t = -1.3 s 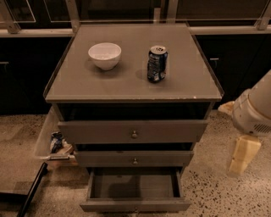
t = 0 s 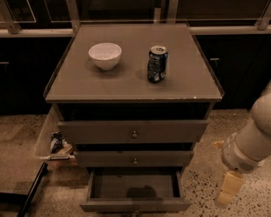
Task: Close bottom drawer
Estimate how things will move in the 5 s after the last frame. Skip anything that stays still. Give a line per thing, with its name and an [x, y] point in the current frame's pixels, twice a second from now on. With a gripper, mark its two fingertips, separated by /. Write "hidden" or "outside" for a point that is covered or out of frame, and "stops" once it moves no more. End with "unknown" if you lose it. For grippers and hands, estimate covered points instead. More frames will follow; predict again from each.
robot gripper with yellow fingers: [213, 144]/[220, 204] [208, 153]/[214, 209] [202, 162]/[207, 214] [193, 172]/[197, 215] [184, 185]/[185, 206] [178, 194]/[179, 199] [176, 195]/[177, 198] [174, 195]/[175, 198] [172, 195]/[173, 198] [170, 196]/[170, 199] [167, 202]/[167, 205]

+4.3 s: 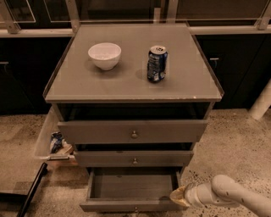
gray bottom drawer: [135, 189] [135, 189] [135, 189] [135, 189] [135, 189] [135, 188] [135, 186] [135, 183] [135, 181] [135, 179] [135, 177]
robot gripper with yellow fingers: [171, 195]/[171, 198] [168, 200]/[169, 203] [164, 206]/[165, 210] [163, 208]/[163, 211] [162, 208]/[163, 211] [163, 206]/[163, 213] [164, 199]/[163, 215] [159, 197]/[158, 207] [158, 192]/[158, 199] [159, 187]/[159, 191] [160, 181]/[161, 184]

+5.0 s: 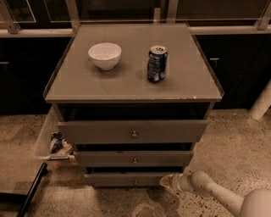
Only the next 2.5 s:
robot gripper with yellow fingers: [160, 181]/[161, 184] [161, 179]/[161, 191] [162, 177]/[161, 198] [164, 176]/[162, 205] [168, 176]/[165, 213] [172, 182]/[170, 215]

